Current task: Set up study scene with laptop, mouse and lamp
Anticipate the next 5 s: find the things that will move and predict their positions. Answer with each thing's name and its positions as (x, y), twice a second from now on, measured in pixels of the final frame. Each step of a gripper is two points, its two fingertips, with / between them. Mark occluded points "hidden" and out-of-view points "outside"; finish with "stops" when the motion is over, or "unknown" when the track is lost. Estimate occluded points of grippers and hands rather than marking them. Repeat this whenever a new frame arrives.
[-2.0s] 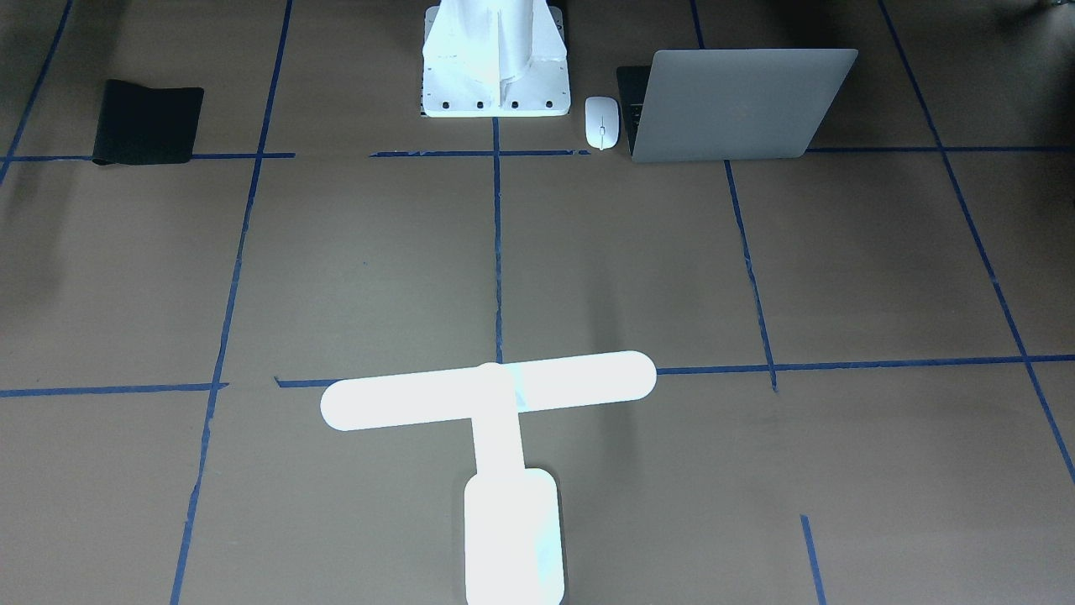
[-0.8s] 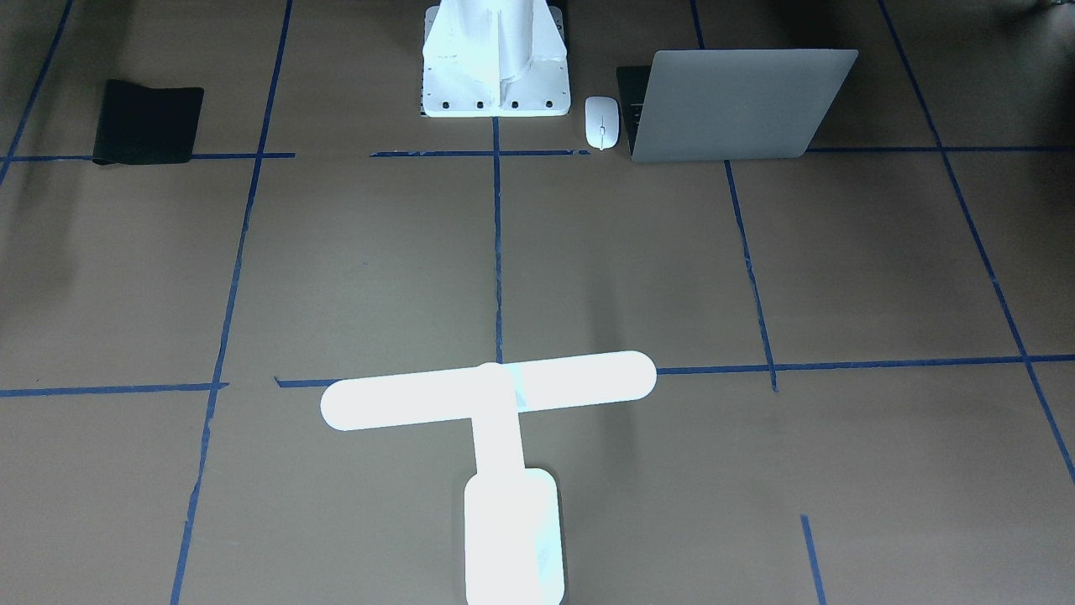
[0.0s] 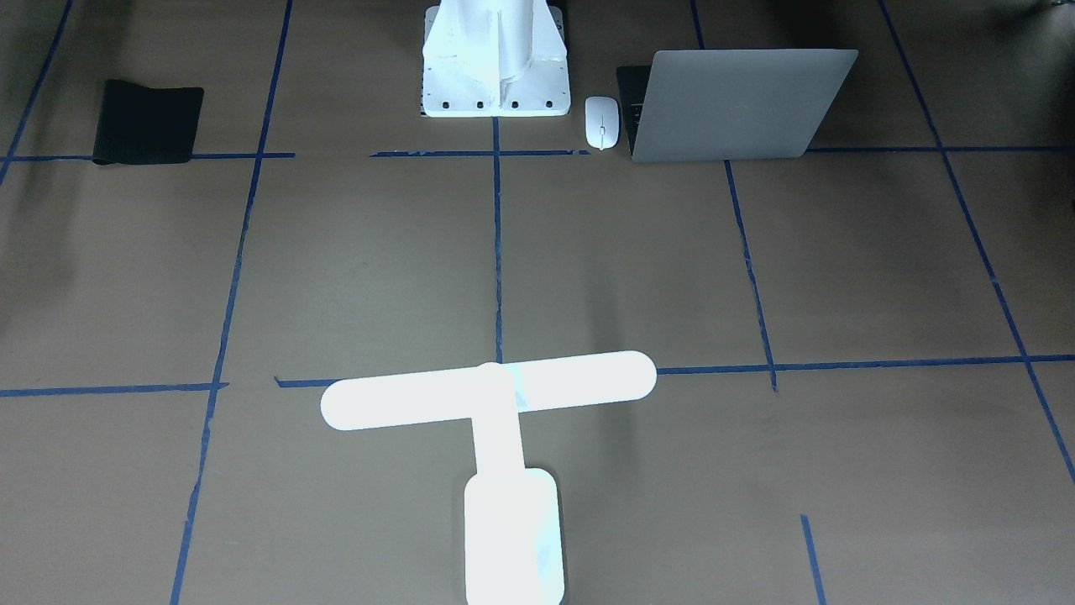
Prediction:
silver laptop: (732, 104) (732, 104) (732, 104) (732, 104) (732, 104) (732, 104) (732, 104) (754, 102) (786, 99) (756, 171) (660, 248)
robot's left gripper: outside/(1073, 211) (1008, 205)/(947, 200) (867, 120)/(817, 136) (787, 53)/(756, 89) (757, 29)/(747, 72) (757, 34)/(754, 76) (759, 42)/(757, 81) (762, 58)/(762, 61) (812, 57)/(813, 59) (784, 151)/(785, 154) (685, 250)/(685, 252)

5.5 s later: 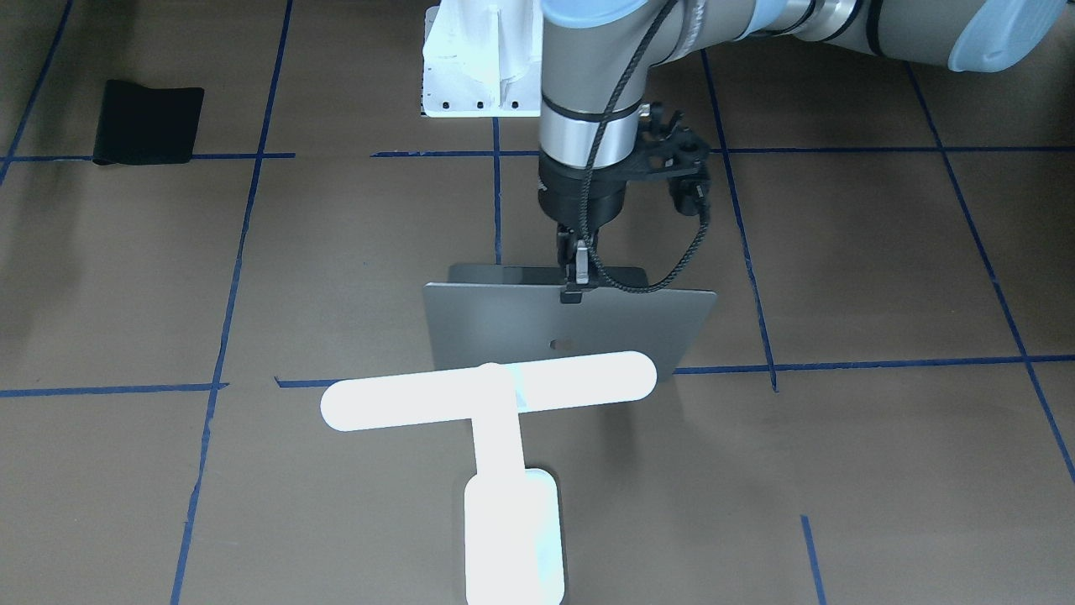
robot's left gripper: (573, 297)/(574, 300) (549, 328)/(549, 330) (552, 334)/(553, 341) (548, 314)/(546, 364) (584, 263)/(572, 315) (624, 202)/(609, 244) (628, 198)/(614, 239) (631, 198)/(617, 240) stops
robot's right gripper: outside outside outside outside outside outside (36, 127)/outside (44, 139)/outside (95, 152)/(47, 156) (125, 152)/(81, 155) (123, 152)/(88, 154)

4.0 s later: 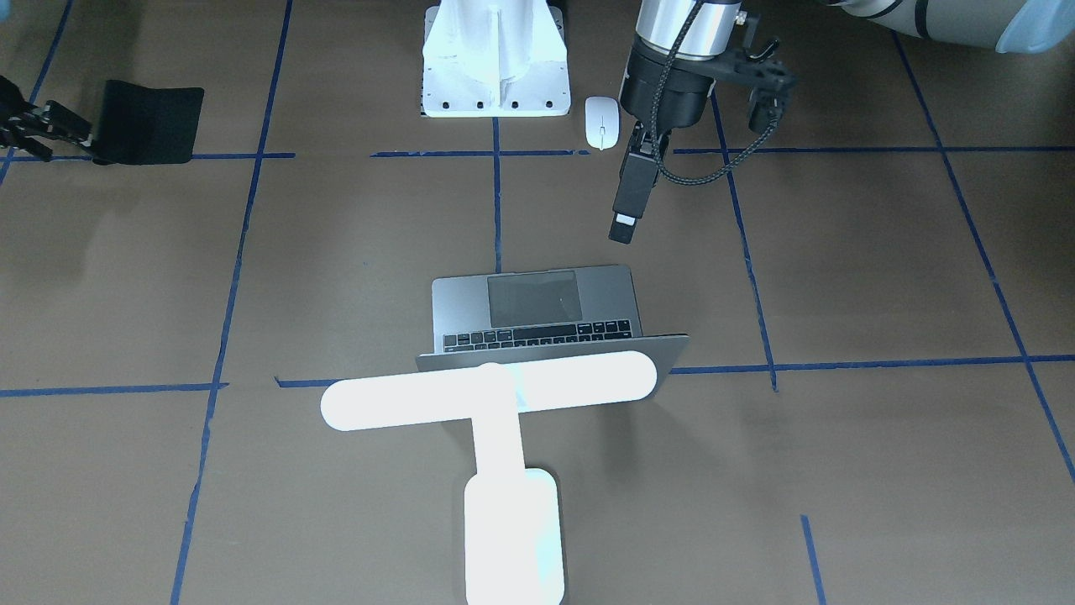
black mouse pad: (148, 124) (148, 124) (148, 124) (172, 130) (197, 136) (271, 171) (371, 220) (330, 304) (302, 363) (299, 374) (297, 385)
robot's left gripper: (633, 199)/(619, 241) (637, 201)/(623, 243) (637, 200)/(624, 242) (637, 198)/(624, 240) (637, 192)/(624, 233) (638, 191)/(624, 232) (642, 194)/(629, 235) (642, 193)/(629, 235) (638, 191)/(625, 232) (639, 183)/(626, 222) (643, 177)/(631, 216)
robot's right gripper: (95, 152)/(47, 156) (125, 152)/(81, 155) (123, 152)/(88, 154) (130, 151)/(116, 153) (164, 155)/(163, 155) (271, 177)/(270, 177) (350, 246)/(349, 246) (299, 349)/(297, 349) (263, 401)/(262, 401) (296, 432)/(281, 431) (319, 437)/(262, 433)

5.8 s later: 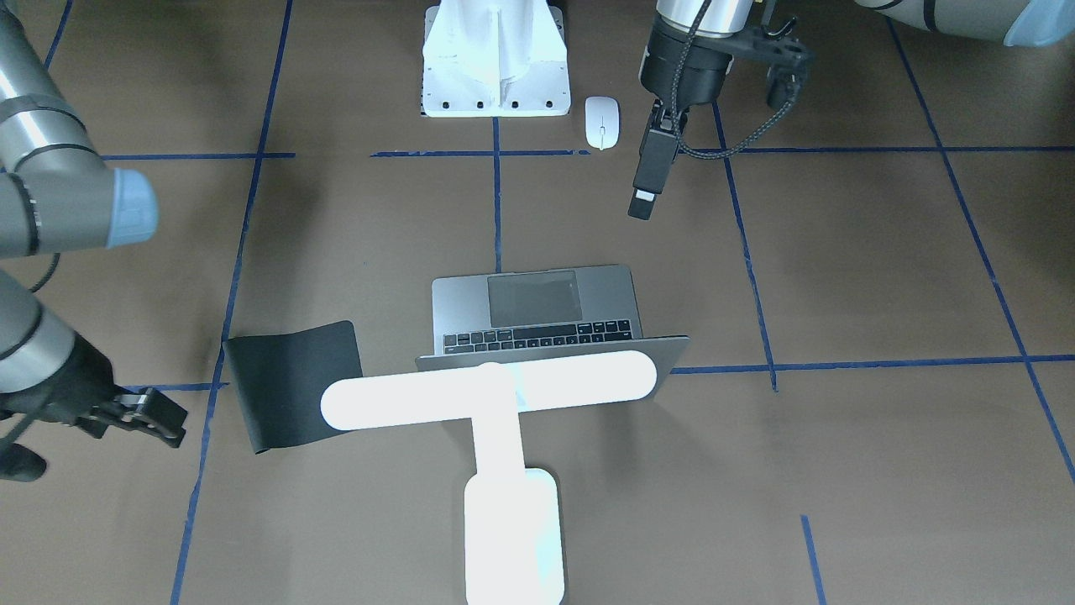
white computer mouse: (601, 121) (601, 121) (601, 121) (601, 121) (601, 121) (601, 121) (601, 121) (589, 123) (572, 126) (554, 128) (475, 185)
robot's left gripper: (651, 175)/(637, 215) (646, 122)/(610, 150) (655, 84)/(604, 94) (639, 91)/(588, 88) (619, 117)/(571, 108) (622, 123)/(574, 115) (622, 126)/(579, 120) (620, 129)/(583, 124) (620, 115)/(587, 111) (587, 123)/(552, 115) (500, 186)/(462, 176)
robot's right gripper: (175, 439)/(103, 431) (81, 412)/(12, 407) (59, 380)/outside (64, 372)/outside (68, 370)/(2, 369) (78, 369)/(11, 368) (81, 368)/(15, 367) (84, 368)/(17, 367) (87, 365)/(20, 366) (89, 353)/(21, 356) (87, 349)/(19, 353)

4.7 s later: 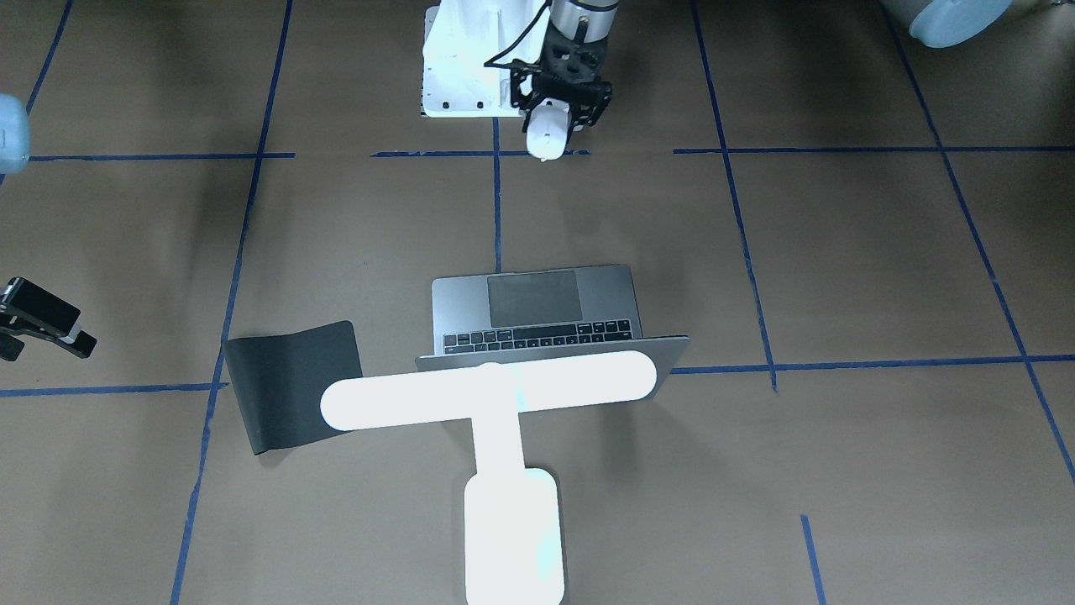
white computer mouse: (548, 129) (439, 213) (331, 296) (305, 330) (288, 359) (290, 376) stops
robot's left gripper: (564, 140)/(527, 132) (456, 215)/(417, 206) (358, 299)/(314, 291) (318, 339)/(271, 334) (315, 350)/(256, 344) (313, 348)/(239, 340) (330, 343)/(252, 338) (427, 306)/(355, 299) (587, 263)/(522, 246) (808, 237)/(748, 207) (1051, 233)/(986, 198)
robot's right gripper: (88, 351)/(20, 354) (87, 349)/(19, 353) (87, 347)/(19, 351) (85, 342)/(17, 346) (81, 328)/(14, 332) (80, 313)/(13, 319) (68, 312)/(1, 316) (34, 314)/outside (25, 312)/outside outside outside

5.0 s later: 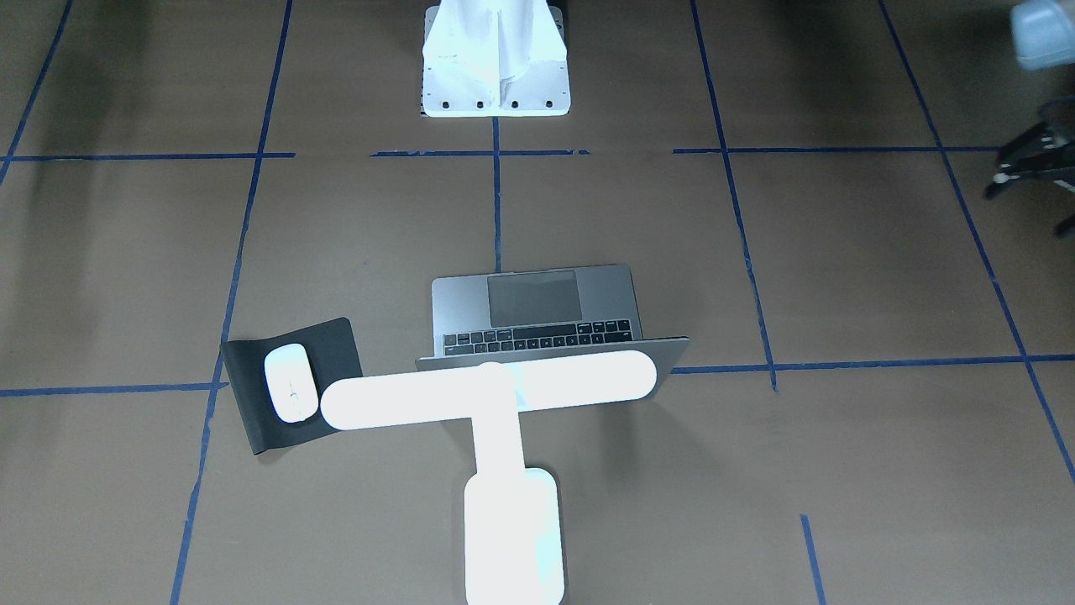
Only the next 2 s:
robot's left gripper: (1051, 233)/(986, 198) outside outside outside outside

